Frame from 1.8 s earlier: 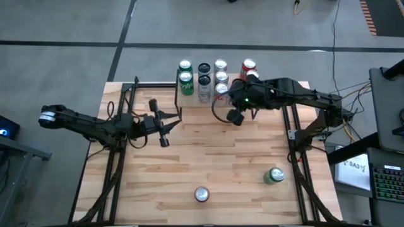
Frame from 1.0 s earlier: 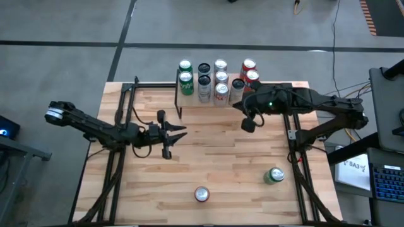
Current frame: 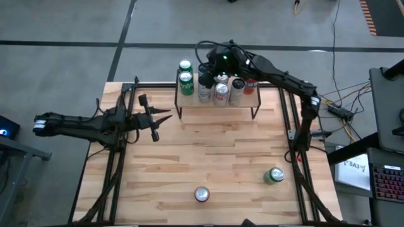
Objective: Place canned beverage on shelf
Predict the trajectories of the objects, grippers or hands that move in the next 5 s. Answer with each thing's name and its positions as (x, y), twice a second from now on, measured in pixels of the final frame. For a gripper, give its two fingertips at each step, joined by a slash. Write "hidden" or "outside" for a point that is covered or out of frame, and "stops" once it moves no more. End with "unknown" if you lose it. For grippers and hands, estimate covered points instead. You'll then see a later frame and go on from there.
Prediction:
robot's right gripper: (205, 65)/(205, 65) (206, 69)/(206, 69) (207, 67)/(207, 67) (206, 69)/(206, 69) (207, 71)/(207, 71) (205, 70)/(205, 70) (204, 83)/(204, 83) (206, 83)/(206, 83) stops

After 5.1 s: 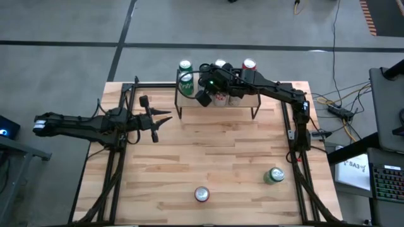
robot's right gripper: (207, 83)/(207, 83) (210, 83)/(210, 83) (210, 83)/(210, 83) (206, 72)/(206, 72) (200, 64)/(200, 64) (201, 65)/(201, 65) (202, 68)/(202, 68) (201, 69)/(201, 69) (201, 69)/(201, 69) (205, 81)/(205, 81) (206, 112)/(206, 112)

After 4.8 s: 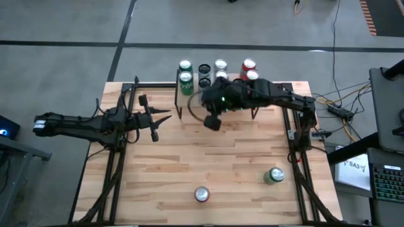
green soda can: (274, 176) (274, 176) (274, 176) (274, 176) hidden (274, 176) (274, 176) (274, 176) hidden hidden (264, 173)
robot's left gripper: (171, 111)/(172, 115) (173, 123)/(173, 127) (180, 141)/(179, 145) (187, 145)/(186, 149) stops
robot's right gripper: (204, 105)/(204, 105) (219, 119)/(219, 119) (235, 142)/(235, 142) (254, 170)/(254, 170) (284, 169)/(284, 169) (283, 169)/(287, 167) (282, 168)/(286, 165) (280, 168)/(285, 165) (275, 179)/(286, 173) stops

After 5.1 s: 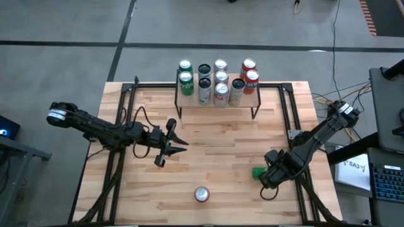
green soda can: (264, 173) (256, 161) hidden (255, 149) (254, 149) (253, 151) (251, 153) (235, 148) (214, 141) (205, 137) (204, 136)
robot's left gripper: (188, 145)/(187, 149) (188, 145)/(187, 149) (188, 145)/(187, 149) (188, 146)/(187, 150) (188, 146)/(187, 150) (188, 146)/(187, 150) (188, 146)/(187, 150) (190, 133)/(190, 143) (191, 125)/(192, 140) (196, 133)/(196, 149) (195, 128)/(198, 143)
robot's right gripper: (272, 179)/(283, 173) (268, 178)/(275, 168) (257, 163)/(261, 151) (255, 155)/(257, 143) (253, 155)/(254, 143) (248, 159)/(250, 145) (247, 159)/(248, 148) (235, 148)/(238, 137) (209, 142)/(210, 129) (202, 140)/(203, 128) (201, 140)/(203, 128)

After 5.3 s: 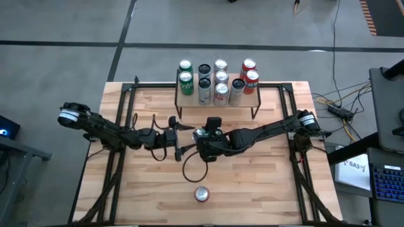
green soda can: (203, 136) (203, 136) (203, 136) (196, 134) (182, 142) (180, 155) (184, 162) (185, 162) (185, 161) (187, 159) (188, 157)
robot's left gripper: (195, 129)/(198, 143) (198, 128)/(201, 144) (202, 129)/(205, 143) (196, 127)/(199, 140) (173, 131)/(168, 145) (173, 146)/(162, 161) (182, 149)/(170, 164) (182, 148)/(170, 164) (186, 144)/(171, 164) (187, 141)/(174, 158) (186, 142)/(176, 156)
robot's right gripper: (201, 139)/(203, 127) (201, 139)/(203, 127) (201, 139)/(203, 127) (202, 141)/(204, 125) (211, 148)/(213, 129) (196, 163)/(201, 142) (186, 175)/(189, 154) (187, 176)/(189, 157) (186, 173)/(188, 155) (187, 168)/(189, 149) (185, 166)/(187, 147)

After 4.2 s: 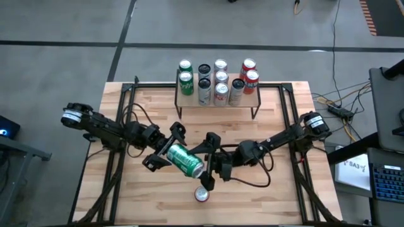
green soda can: (186, 161) (187, 159) (189, 156) (191, 154) (194, 147) (200, 136) (200, 132) (199, 132) (196, 131) (189, 128) (183, 125)
robot's left gripper: (186, 145)/(172, 163) (186, 142)/(175, 157) (187, 141)/(176, 155) (189, 139)/(179, 153) (185, 133)/(173, 152) (193, 132)/(188, 150) (198, 124)/(198, 142) (207, 126)/(207, 144) (207, 128)/(206, 143) (189, 118)/(192, 132) (190, 120)/(191, 133)
robot's right gripper: (186, 171)/(188, 152) (186, 167)/(188, 148) (185, 167)/(187, 147) (183, 164)/(185, 148) (183, 152)/(186, 136) (192, 138)/(195, 124) (191, 136)/(196, 122) (190, 135)/(195, 122) (190, 139)/(194, 122) (194, 128)/(199, 111) (201, 120)/(206, 102)

